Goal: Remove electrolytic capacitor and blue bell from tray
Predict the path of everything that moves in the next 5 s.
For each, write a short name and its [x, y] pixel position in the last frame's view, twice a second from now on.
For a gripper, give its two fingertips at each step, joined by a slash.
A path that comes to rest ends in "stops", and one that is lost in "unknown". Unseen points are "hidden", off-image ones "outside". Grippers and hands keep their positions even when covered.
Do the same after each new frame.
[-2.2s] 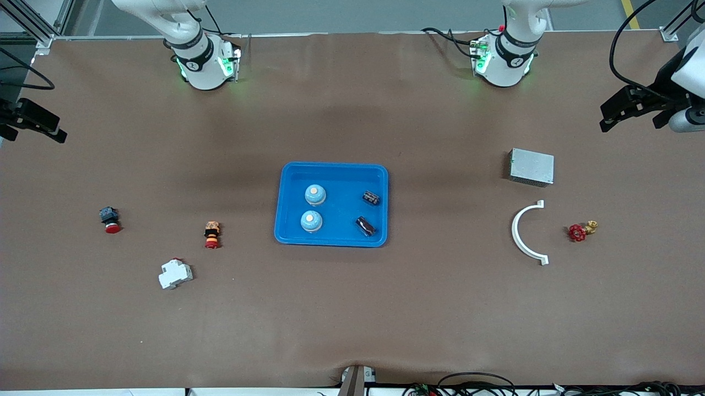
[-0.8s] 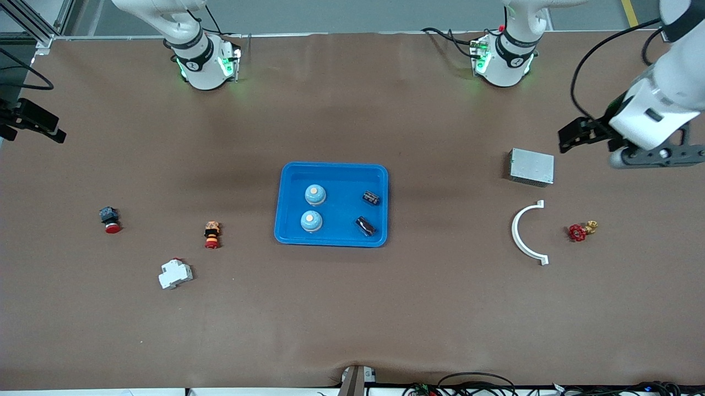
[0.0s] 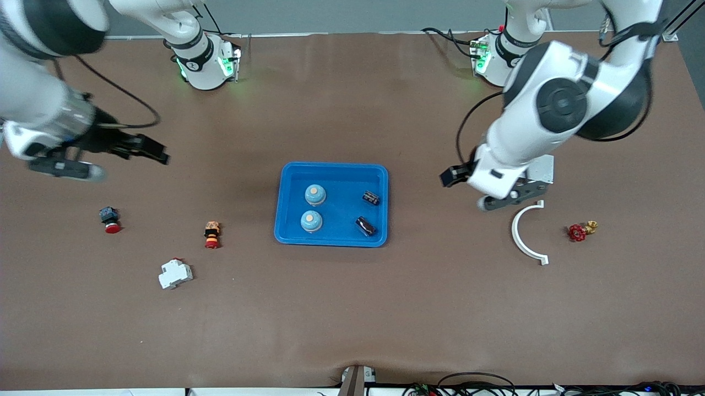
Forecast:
light blue bell: [315, 195] [315, 195] [315, 195] [315, 195] [315, 195] [315, 195] [315, 195] [315, 195] [315, 195] [315, 195] [291, 194]
robot's left gripper: [448, 183]/[482, 172] [399, 197]/[427, 181] [373, 210]/[393, 191] [367, 207]/[381, 190] [366, 202]/[378, 187] [371, 200]/[377, 192] [376, 205]/[382, 197] [408, 213]/[414, 203] [465, 209]/[472, 199] [492, 206]/[498, 198] [494, 214]/[500, 206]
robot's right gripper: [134, 156]/[169, 160] [229, 157]/[261, 165] [274, 179]/[303, 189] [284, 192]/[311, 202] [295, 192]/[321, 202] [300, 192]/[325, 202] [300, 192]/[325, 202] [303, 192]/[327, 202] [304, 191]/[329, 201] [309, 193]/[326, 200] [312, 192]/[329, 199]

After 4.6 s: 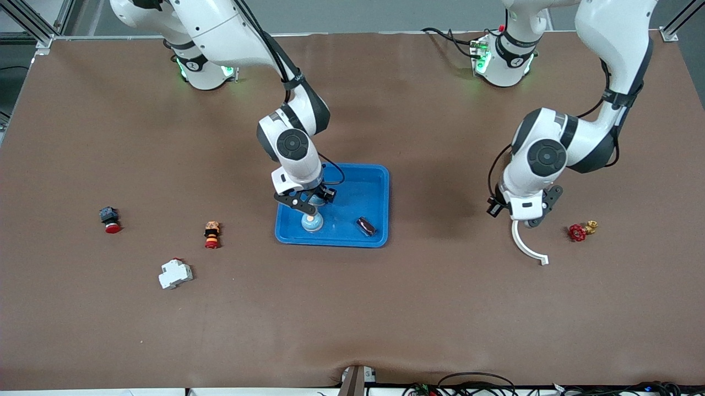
light blue bell: [315, 195] [283, 193] [251, 192] [223, 188] [204, 187] [195, 191] [196, 195] [200, 197] stops
long dark brown electrolytic capacitor: [366, 227] [366, 227] [366, 227] [366, 227] [366, 227] [366, 227] hidden hidden hidden [392, 224] [448, 220]
robot's left gripper: [495, 206]/[501, 198] [490, 214]/[496, 206] [486, 222]/[500, 203] [465, 225]/[483, 201] [402, 221]/[422, 203] [373, 225]/[391, 211] [365, 231]/[382, 217] [362, 228]/[374, 218] [362, 228]/[369, 222] [396, 229]/[403, 221] [447, 220]/[455, 212]
robot's right gripper: [310, 193]/[327, 200] [311, 191]/[328, 198] [265, 192]/[285, 196] [206, 187]/[226, 189] [197, 186]/[217, 187] [182, 191]/[202, 192] [186, 197]/[205, 198] [193, 196]/[211, 198] [193, 198]/[211, 201] stops

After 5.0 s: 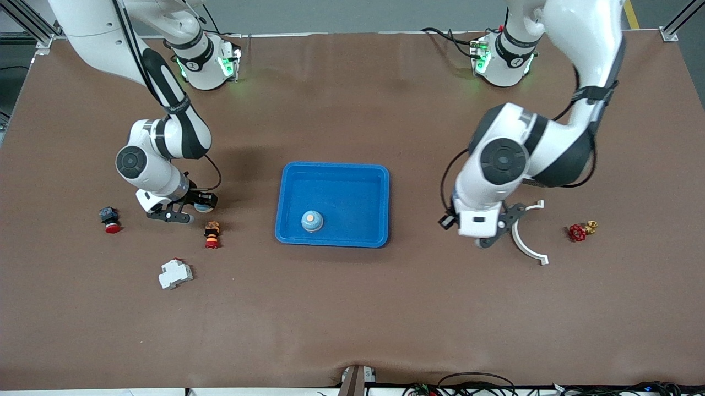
long dark brown electrolytic capacitor: [453, 220] [509, 208] [549, 207] [572, 214] [569, 225] [562, 228] [555, 231] stops
robot's left gripper: [453, 219]/[461, 211] [507, 206]/[516, 200] [554, 200]/[564, 196] [571, 211]/[581, 207] [561, 227]/[569, 223] [554, 229]/[566, 224] [560, 232]/[588, 221] [608, 225]/[642, 210] [647, 209]/[685, 192] [642, 179]/[683, 162] [625, 159]/[668, 145]
robot's right gripper: [194, 203]/[213, 205] [189, 203]/[215, 206] [184, 201]/[212, 204] [239, 189]/[267, 198] [294, 181]/[320, 194] [315, 199]/[339, 212] [303, 210]/[328, 222] [297, 219]/[321, 232] stops

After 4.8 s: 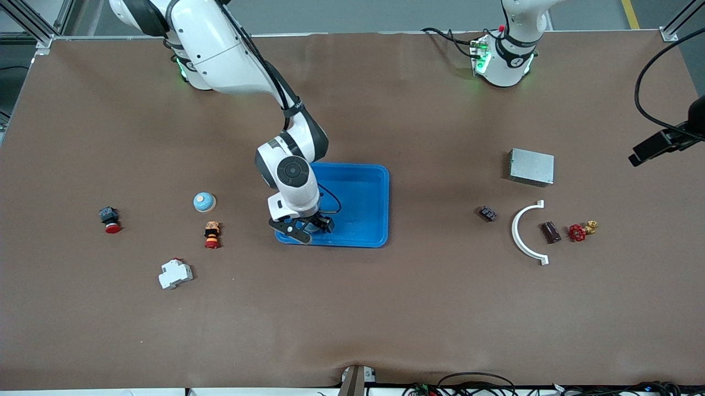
light blue bell: [312, 221] [310, 219] [308, 216] [256, 209] [195, 212] [159, 220] [140, 227] [141, 234] [147, 238] stops
robot's left gripper: [634, 162]/[677, 146] [609, 147]/[655, 134] [602, 131]/[648, 119] [602, 132]/[648, 121] [601, 132]/[648, 121] [602, 131]/[649, 121] [599, 130]/[645, 121] [584, 129]/[632, 121] [580, 129]/[627, 122] stops
robot's right gripper: [300, 218]/[324, 230] [304, 221]/[322, 229] [299, 213]/[317, 222] [249, 207]/[271, 214] [182, 214]/[204, 216] [147, 223]/[168, 222] [133, 230]/[154, 228] [133, 239]/[154, 236] [138, 242]/[158, 239] stops

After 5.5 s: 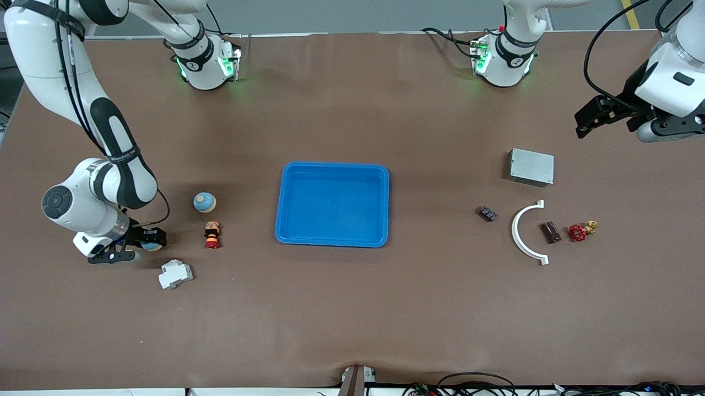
robot's right gripper: [142, 245]/[163, 243] [139, 246]/[166, 243] [134, 250]/[162, 247] [114, 247]/[144, 244] [98, 228]/[133, 227] [59, 195]/[98, 195] [64, 173]/[105, 174] [59, 160]/[102, 158] [56, 150]/[99, 148] [48, 145]/[92, 143] [40, 142]/[84, 141]

